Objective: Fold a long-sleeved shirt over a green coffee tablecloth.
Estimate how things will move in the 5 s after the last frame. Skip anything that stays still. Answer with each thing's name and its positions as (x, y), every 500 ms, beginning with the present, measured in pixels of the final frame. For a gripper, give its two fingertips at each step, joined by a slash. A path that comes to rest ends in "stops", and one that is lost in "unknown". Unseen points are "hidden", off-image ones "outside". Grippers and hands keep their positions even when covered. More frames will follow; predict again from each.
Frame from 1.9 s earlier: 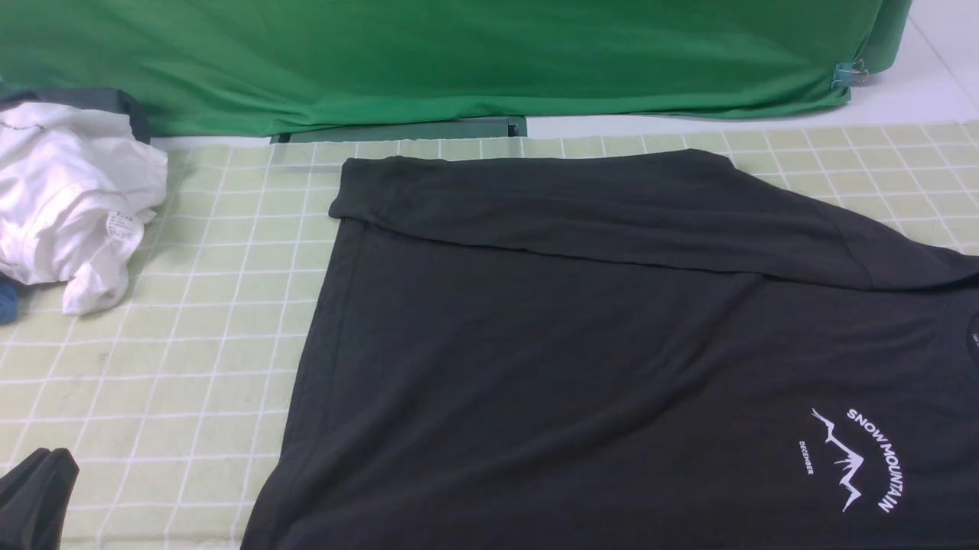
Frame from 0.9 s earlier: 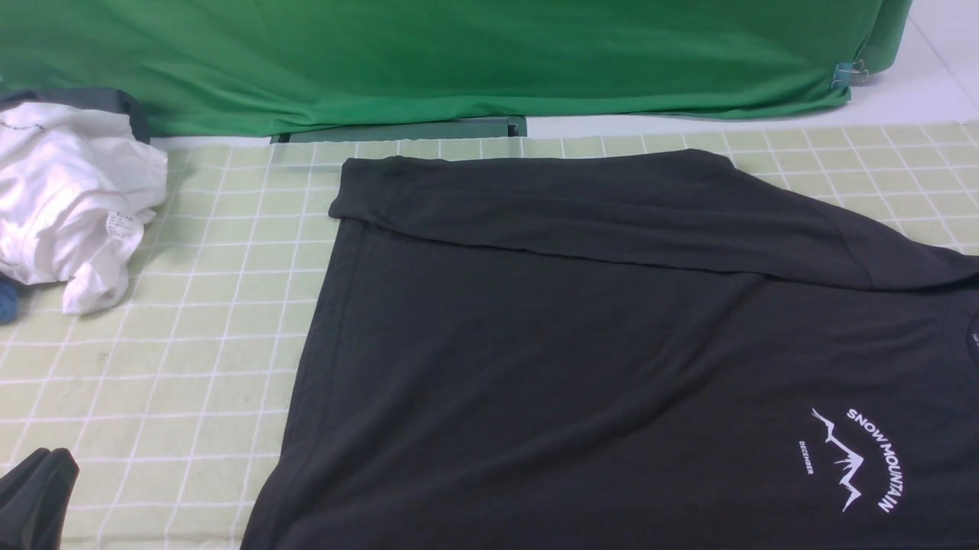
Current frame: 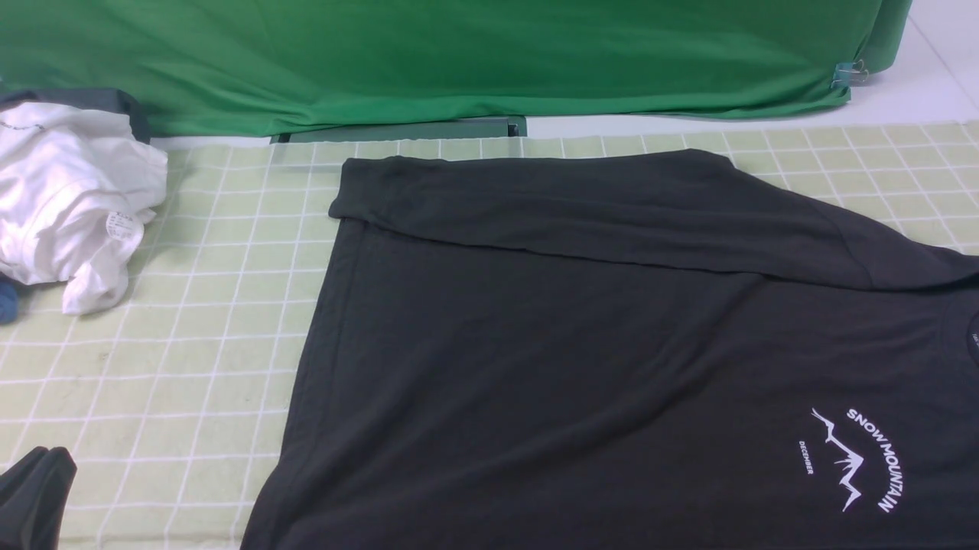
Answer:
robot's left gripper: (45, 465)/(52, 465) (36, 420)/(36, 417) (4, 406)/(5, 403) (40, 300)/(44, 297) (270, 507)/(277, 506) outside outside outside outside (338, 445)/(341, 446) (311, 295)/(314, 295)

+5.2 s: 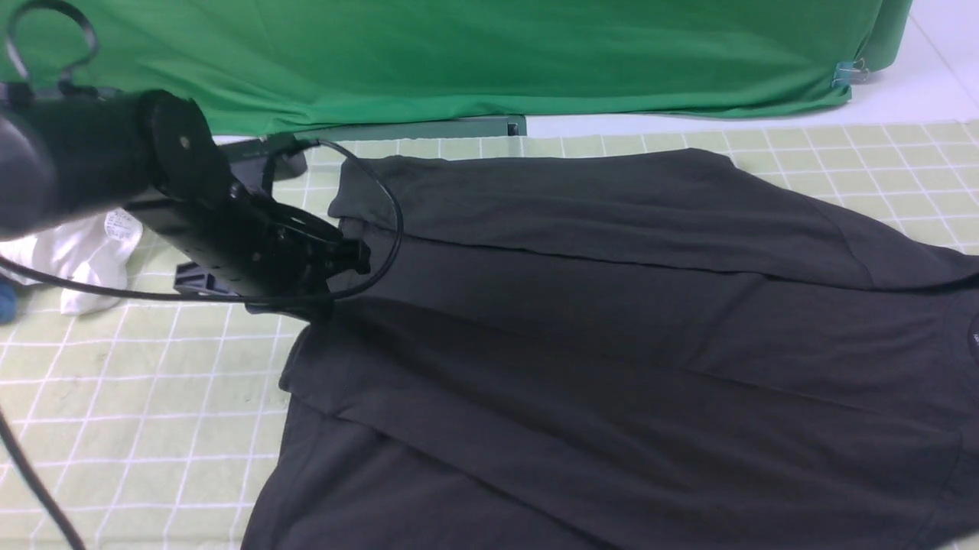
robot's left gripper: (321, 310)/(323, 310) (288, 171)/(320, 163) (300, 196)/(335, 179) (339, 206)/(367, 184) (349, 140)/(351, 137) (325, 72)/(328, 70) (243, 341)/(247, 339) (257, 452)/(262, 450) (226, 436)/(269, 415) (203, 261)/(267, 234) (203, 257)/(268, 232)
robot's right gripper: outside outside outside outside outside outside outside outside outside (853, 323)/(892, 312) (745, 245)/(783, 219)

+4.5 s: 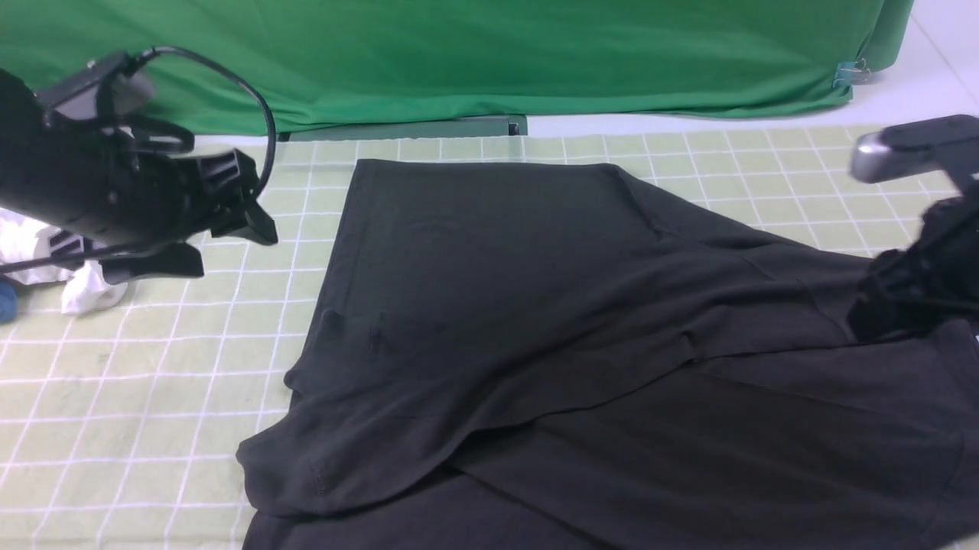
robot's left gripper: (203, 261)/(267, 234) (203, 257)/(268, 232) (203, 260)/(268, 234) (202, 256)/(268, 231) (202, 256)/(268, 231) (203, 263)/(269, 238) (196, 252)/(256, 237) (264, 476)/(266, 476) outside outside outside
robot's right gripper: (853, 323)/(892, 312) (745, 245)/(783, 219) (770, 292)/(804, 265) (784, 291)/(791, 286) (849, 231)/(853, 228) (835, 188)/(883, 161) (974, 90)/(977, 89) outside outside outside (859, 548)/(888, 516)

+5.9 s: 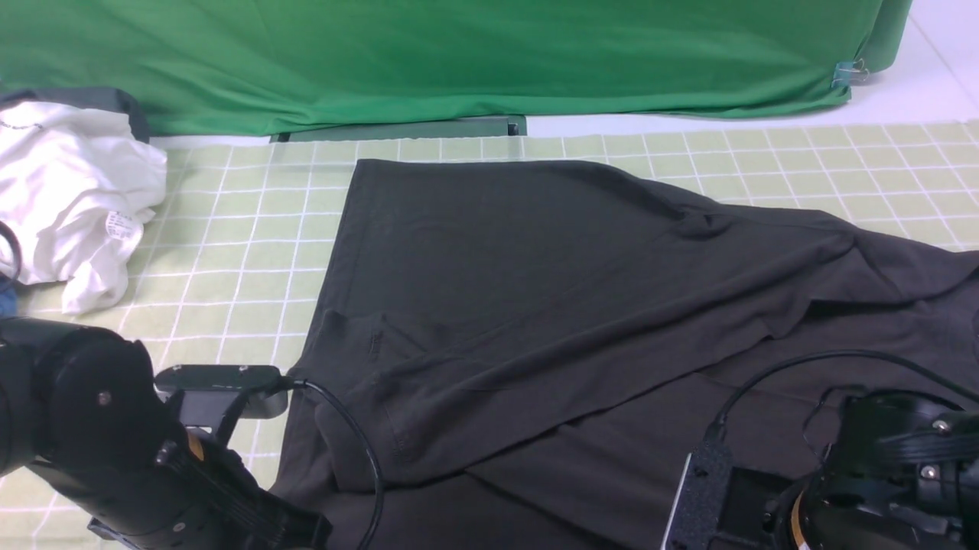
black long-sleeved shirt: (621, 373) (620, 393) (620, 396) (624, 379) (625, 342) (629, 321) (631, 317) stops
robot's left gripper: outside outside outside (309, 387)/(311, 386) (344, 236)/(347, 235) (353, 229)/(355, 228) (349, 204)/(355, 201) (305, 138)/(346, 114) (398, 226)/(400, 226) (438, 216)/(439, 216) (370, 124)/(371, 124)
robot's right gripper: outside outside outside (839, 376)/(845, 371) (775, 265)/(781, 261) (743, 245)/(752, 240) (737, 227)/(760, 216) (778, 149)/(812, 135) (868, 123)/(869, 123) (899, 173)/(900, 173) outside

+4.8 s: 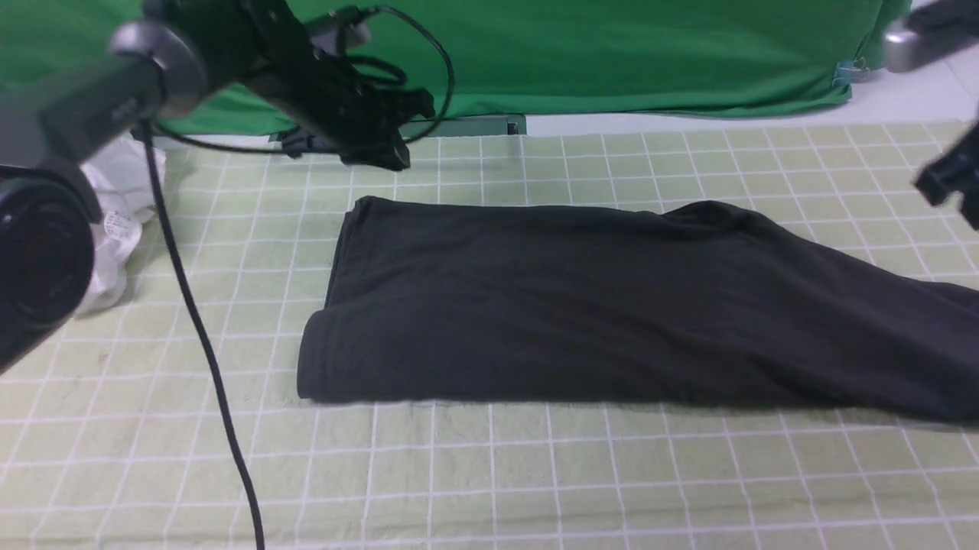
black long-sleeved shirt: (632, 312) (632, 312) (632, 312) (632, 312) (634, 313) (635, 312) (637, 312) (638, 312) (638, 312) (638, 312) (656, 312)
robot's left gripper: (403, 157)/(405, 157) (357, 137)/(358, 137) (358, 137)/(360, 137) (358, 135)/(359, 135) (358, 135)/(359, 134) (357, 140)/(359, 139) (347, 151)/(350, 150) (340, 162)/(346, 160) (337, 165)/(344, 164) (339, 166)/(347, 164) (338, 255)/(346, 253)
robot's right gripper: (977, 214)/(977, 213) outside outside outside outside outside outside outside outside outside outside

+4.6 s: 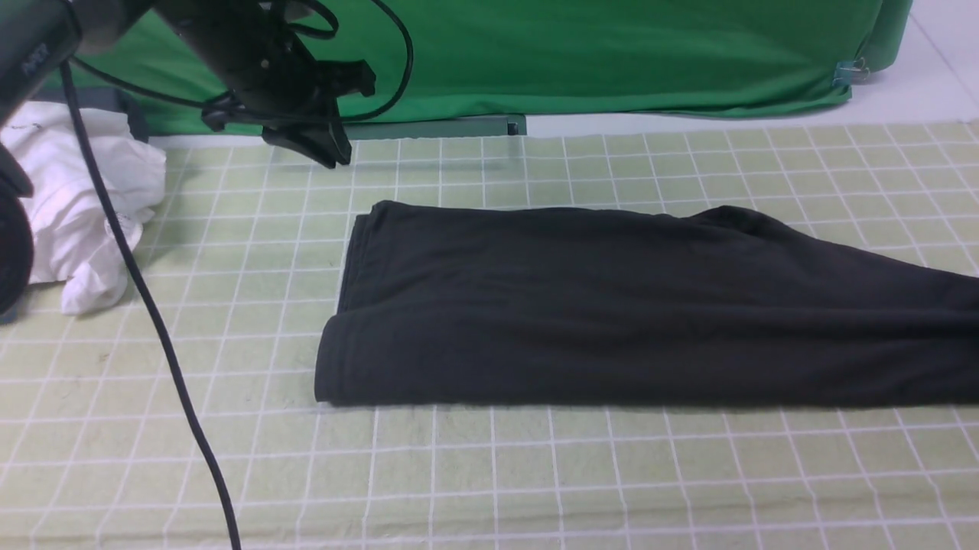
black long-sleeved shirt: (638, 312) (661, 312) (682, 309) (694, 298) (669, 292) (647, 300) (625, 308) (616, 312) (616, 312) (623, 320) (638, 339)
robot's left gripper: (337, 158)/(345, 156) (349, 295)/(357, 292) (387, 354)/(396, 353) (330, 354)/(340, 354) (285, 250)/(294, 248) (292, 237)/(302, 234) (313, 255)/(325, 251) (402, 393)/(433, 395) (425, 393)/(479, 391) (455, 404)/(471, 402) (447, 421)/(449, 421)
robot's right gripper: outside outside outside outside (655, 149)/(660, 148) (461, 269)/(476, 267) (546, 209)/(601, 198) (781, 297)/(843, 278) (757, 398)/(809, 376) (762, 389)/(790, 377) (816, 416)/(825, 413)

